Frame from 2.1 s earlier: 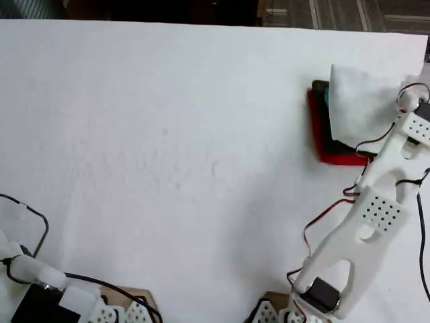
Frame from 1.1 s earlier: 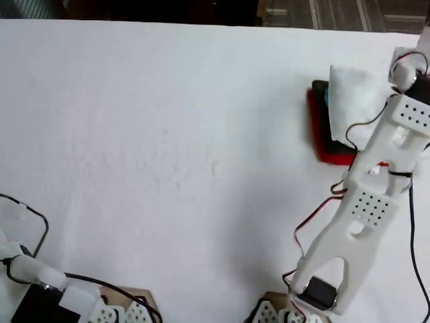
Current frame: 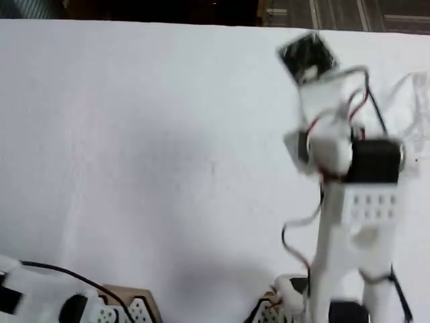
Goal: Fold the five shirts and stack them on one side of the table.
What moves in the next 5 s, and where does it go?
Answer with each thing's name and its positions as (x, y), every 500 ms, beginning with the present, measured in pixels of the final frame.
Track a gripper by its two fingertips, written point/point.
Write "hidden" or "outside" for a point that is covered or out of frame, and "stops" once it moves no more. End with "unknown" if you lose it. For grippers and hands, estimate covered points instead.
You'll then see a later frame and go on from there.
blue printed T-shirt: hidden hidden (107, 161) (148, 180) (142, 180) stops
left gripper: outside outside (104, 147)/(110, 149) (115, 175)/(131, 184) (100, 159)/(115, 164) (172, 177)/(185, 187) (183, 174)/(210, 183) (190, 178)/(211, 185) (196, 181)/(210, 187) (197, 182)/(208, 187) (198, 183)/(205, 186)
right gripper: (294, 143)/(308, 137) (286, 198)/(297, 190) (274, 203)/(286, 197) (270, 197)/(282, 193) (268, 192)/(279, 188) (268, 192)/(279, 188) (278, 196)/(290, 192) stops

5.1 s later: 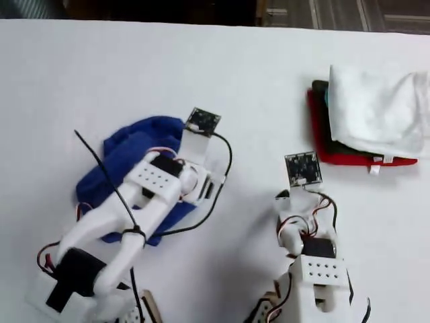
blue printed T-shirt: (142, 180) (142, 179) (129, 162) (106, 162) (80, 167) (66, 169) (101, 158) (144, 127) (153, 124) (153, 127) (153, 128)
left gripper: (198, 184)/(204, 186) (196, 173)/(201, 176) (120, 113)/(126, 113) outside outside outside outside (47, 84)/(54, 83) (35, 94)/(41, 92) (20, 107)/(26, 104) (15, 110)/(21, 107)
right gripper: (277, 195)/(289, 192) (277, 195)/(289, 192) (274, 196)/(286, 192) (226, 192)/(235, 189) (166, 188)/(172, 184) (129, 171)/(132, 166) (177, 100)/(181, 96) (224, 66)/(230, 61) (198, 100)/(206, 92) (154, 151)/(164, 138) (130, 197)/(140, 184)

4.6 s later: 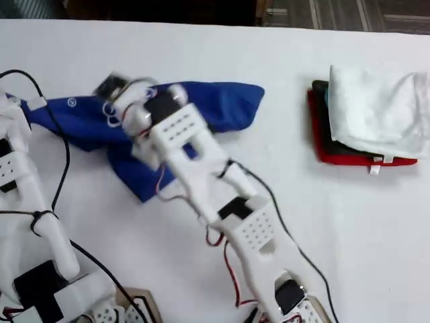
blue printed T-shirt: (153, 128) (152, 128) (143, 129) (139, 130) (138, 131) (138, 127) (150, 114) (171, 98) (193, 112) (210, 174) (221, 228)
left gripper: (17, 109)/(23, 106) (13, 111)/(18, 108) (0, 116)/(4, 113) (0, 119)/(3, 115) (0, 119)/(3, 116) (0, 120)/(4, 117) (24, 118)/(29, 115) (65, 113)/(72, 112) (34, 69)/(41, 68) (1, 52)/(8, 51) outside
right gripper: (145, 161)/(156, 147) (130, 198)/(140, 184) (132, 201)/(142, 188) (133, 214)/(144, 200) (136, 207)/(142, 200) (152, 174)/(156, 169) (202, 108)/(207, 104) (268, 32)/(275, 28) (327, 28)/(338, 23) (385, 113)/(394, 105) (424, 204)/(429, 198)

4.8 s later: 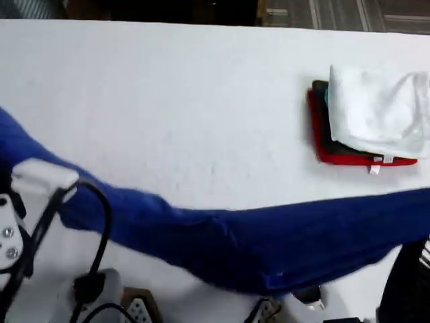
blue printed T-shirt: (218, 232) (226, 222) (234, 211) (229, 195) (205, 171) (181, 146) (179, 147) (184, 161) (186, 168) (189, 175) (189, 182)
left gripper: outside outside outside (6, 151)/(14, 149) (15, 117)/(22, 116) (24, 83)/(31, 82) (63, 92)/(69, 90) (82, 118)/(88, 118) (79, 139)/(85, 141) (85, 174)/(91, 175) (85, 213)/(91, 214)
right gripper: (425, 212)/(429, 205) (423, 193)/(429, 186) (422, 173)/(429, 167) (401, 138)/(409, 133) (350, 81)/(359, 76) (300, 23)/(308, 19) (267, 16)/(274, 12) (260, 55)/(266, 51) (267, 73)/(273, 69) (273, 118)/(279, 114) (275, 184)/(280, 180)

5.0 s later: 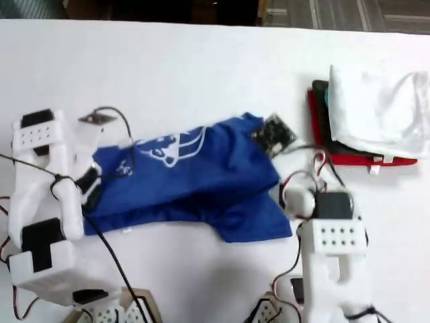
blue printed T-shirt: (189, 182) (189, 183) (189, 183) (189, 184) (189, 184) (189, 184) (192, 179) (192, 179) (190, 177) (182, 172) (178, 170)
left gripper: (85, 213)/(91, 214) (75, 199)/(84, 199) (66, 185)/(76, 184) (57, 171)/(69, 169) (71, 165)/(80, 163) (76, 159)/(83, 157) (76, 157)/(83, 157) (83, 162)/(89, 161) (86, 159)/(93, 158) (81, 147)/(88, 146) (64, 139)/(71, 137)
right gripper: (275, 184)/(280, 180) (274, 181)/(282, 176) (274, 179)/(283, 172) (273, 176)/(284, 168) (253, 158)/(261, 153) (241, 146)/(247, 143) (256, 137)/(261, 134) (254, 133)/(260, 130) (247, 140)/(252, 137) (239, 147)/(244, 143) (233, 153)/(239, 150)

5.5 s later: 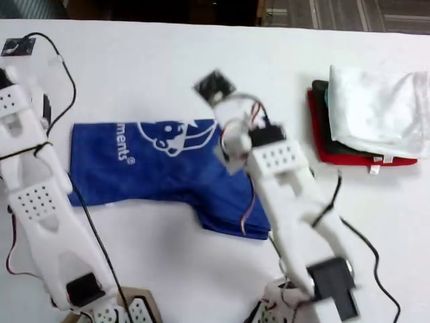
left gripper: (42, 134)/(49, 132) (58, 155)/(65, 154) (74, 176)/(81, 176) (83, 188)/(90, 189) stops
right gripper: (226, 164)/(233, 159) (223, 188)/(230, 181) (219, 213)/(227, 202) (217, 227)/(226, 215) (217, 227)/(227, 214) (218, 230)/(227, 216) (217, 244)/(226, 228) (217, 249)/(225, 233) (215, 243)/(224, 229) (215, 235)/(221, 227) (219, 218)/(223, 214)

